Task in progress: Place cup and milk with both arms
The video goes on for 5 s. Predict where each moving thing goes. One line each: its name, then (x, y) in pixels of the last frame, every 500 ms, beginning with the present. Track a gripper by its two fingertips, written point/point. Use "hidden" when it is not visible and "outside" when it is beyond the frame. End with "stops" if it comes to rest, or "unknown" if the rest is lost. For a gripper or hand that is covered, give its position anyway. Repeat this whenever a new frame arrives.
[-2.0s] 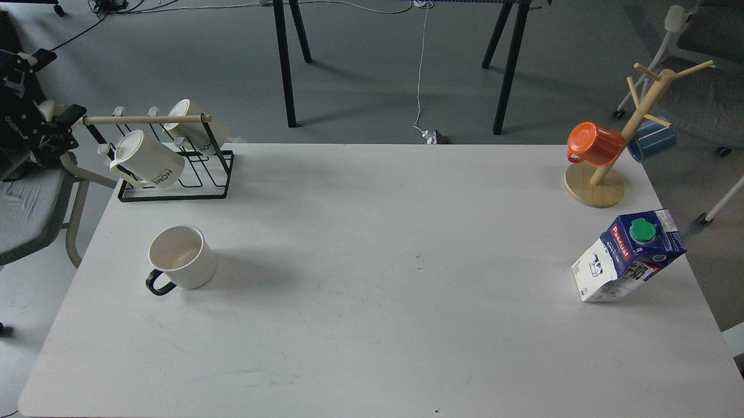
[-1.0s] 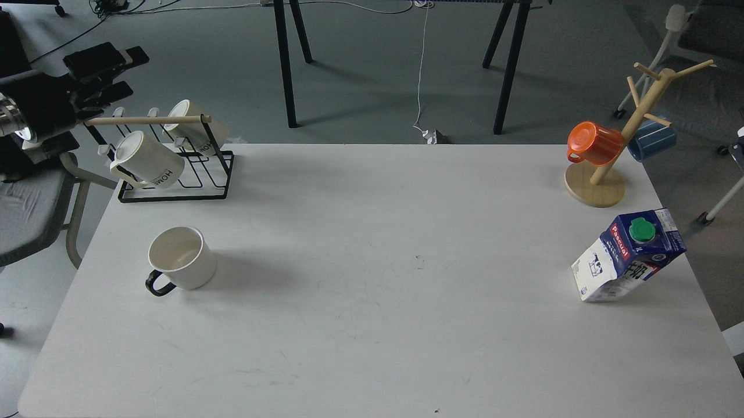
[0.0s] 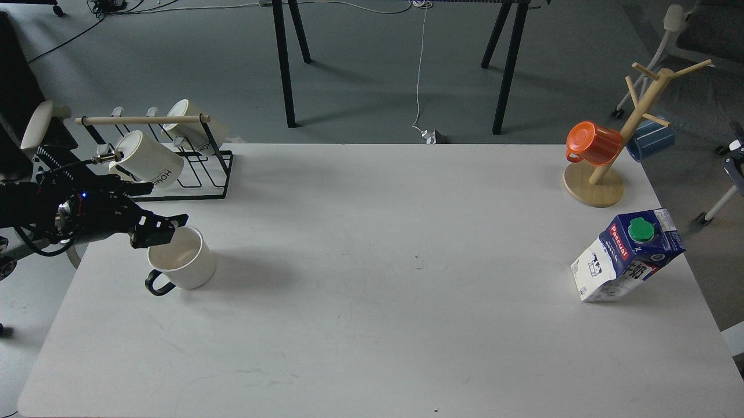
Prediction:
white mug with black handle: (183, 258) (183, 258) (183, 258) (183, 258) (196, 257) (205, 264) (271, 252) (359, 263) (380, 263) (380, 269) (382, 270)
robot's left gripper: (182, 216)/(148, 188) (186, 237)/(154, 212) (182, 245)/(149, 222) (176, 244)/(164, 236) (183, 234)/(181, 232) (184, 242)/(182, 241) (247, 213)/(246, 212) (352, 239)/(351, 238) (369, 238)/(366, 236) (369, 246)/(364, 243) (374, 241)/(348, 222)
robot's right gripper: outside/(737, 124) outside/(735, 133) outside/(734, 136) outside/(734, 141) outside/(734, 148) outside/(735, 149) outside/(722, 155) outside/(725, 151) outside/(723, 150) outside/(723, 154) outside/(727, 158)

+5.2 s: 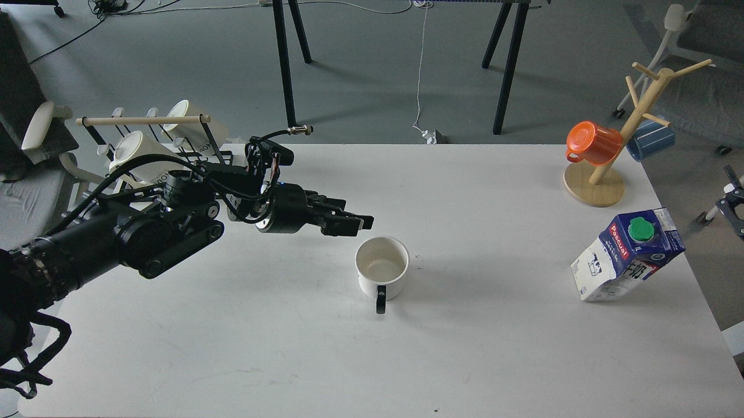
blue and white milk carton: (627, 257) (627, 257) (627, 257) (627, 257) (627, 257) (626, 255) (625, 253) (625, 252) (617, 249) (606, 245) (557, 233)
robot's left gripper: (369, 221)/(342, 206) (320, 113)/(299, 129) outside/(174, 37) (170, 23)/(189, 73) (177, 34)/(196, 83) (178, 49)/(195, 97) (176, 62)/(193, 109) (174, 66)/(190, 112) (176, 71)/(192, 116) (176, 76)/(192, 121) (175, 86)/(190, 130)
robot's right gripper: outside/(730, 169) outside outside/(741, 229) outside/(689, 350) (662, 317)/(607, 330) (667, 287)/(611, 299) (679, 266)/(621, 277) (660, 258)/(604, 268) (636, 256)/(587, 264) (614, 254)/(601, 256) (575, 233)/(564, 235)

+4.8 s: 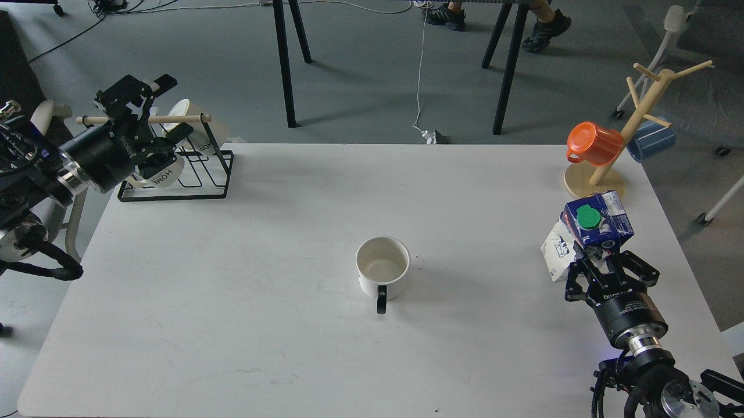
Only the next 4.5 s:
blue and white milk carton: (586, 237) (493, 224) (468, 233) (460, 240) (460, 246) (459, 252) stops
robot's left gripper: (175, 84)/(190, 129) (175, 87)/(190, 131) (173, 87)/(188, 131) (171, 87)/(186, 132) (175, 90)/(190, 134) (175, 90)/(190, 134) (175, 91)/(190, 135) (175, 91)/(189, 135) (170, 92)/(185, 135) (169, 102)/(184, 145)
robot's right gripper: (593, 243)/(581, 246) (500, 223)/(490, 227) (470, 238)/(459, 243) (456, 245)/(444, 250) (467, 252)/(442, 263) (476, 255)/(431, 275) (477, 262)/(430, 283) (505, 282)/(456, 307) (684, 238)/(625, 269) outside/(714, 128)

